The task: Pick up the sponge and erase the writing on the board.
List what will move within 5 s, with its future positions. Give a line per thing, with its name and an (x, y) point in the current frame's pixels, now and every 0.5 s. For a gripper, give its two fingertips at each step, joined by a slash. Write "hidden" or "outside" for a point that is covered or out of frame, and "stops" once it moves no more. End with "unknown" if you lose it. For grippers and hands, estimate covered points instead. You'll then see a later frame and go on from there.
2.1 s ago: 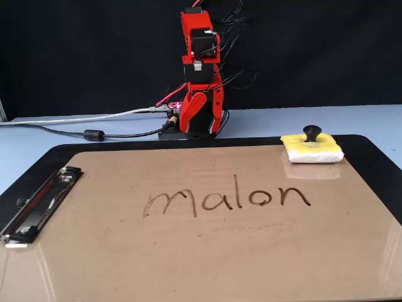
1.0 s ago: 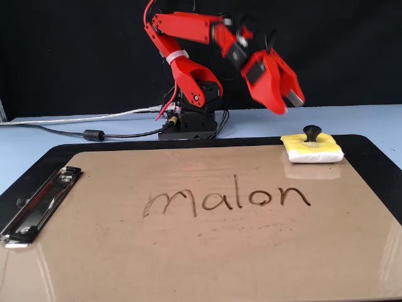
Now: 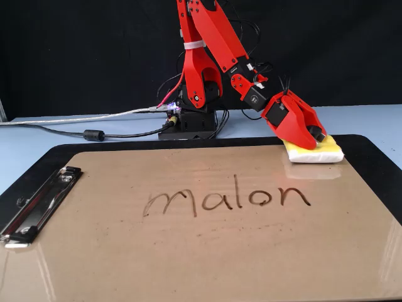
yellow and white sponge with black knob: (313, 147) (257, 137) (172, 150) (156, 185) (151, 209) (162, 203) (182, 177) (186, 187) (194, 182) (203, 173) (207, 174)
red robot gripper: (313, 148)/(325, 137) (253, 135)/(268, 130) (159, 146)/(180, 148) (142, 179)/(162, 181) (136, 203)/(157, 206) (147, 198)/(168, 200) (169, 175)/(188, 175) (171, 184)/(192, 185) (181, 181)/(201, 181) (192, 174)/(211, 174) (196, 175)/(215, 175)

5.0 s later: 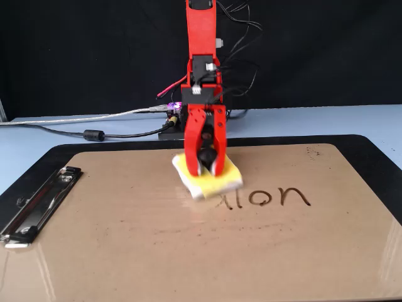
yellow and white sponge with black knob: (207, 174) (222, 169) (227, 155) (248, 182) (250, 172) (242, 162) (263, 188) (275, 200) (298, 208) (334, 201) (288, 196)
red robot gripper: (197, 175)/(215, 175) (214, 171)/(232, 170) (223, 159)/(237, 157) (246, 186)/(263, 183) (253, 178)/(267, 175) (244, 168)/(257, 165) (264, 192)/(280, 189) (277, 204)/(293, 199) (303, 213)/(319, 208) (346, 203)/(359, 197) (293, 199)/(307, 194)

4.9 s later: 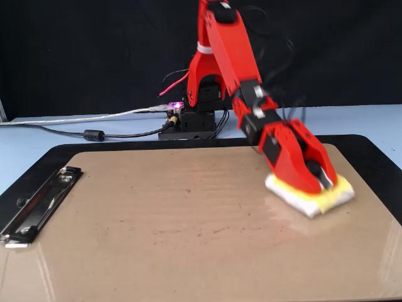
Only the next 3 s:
yellow and white sponge with black knob: (310, 190) (230, 216) (298, 197) (313, 159) (317, 149) stops
red robot gripper: (319, 192)/(333, 186) (222, 221)/(240, 220) (303, 200)/(319, 195) (326, 164)/(338, 156) (311, 119)/(330, 110) (217, 123)/(244, 120) (183, 132)/(211, 133)

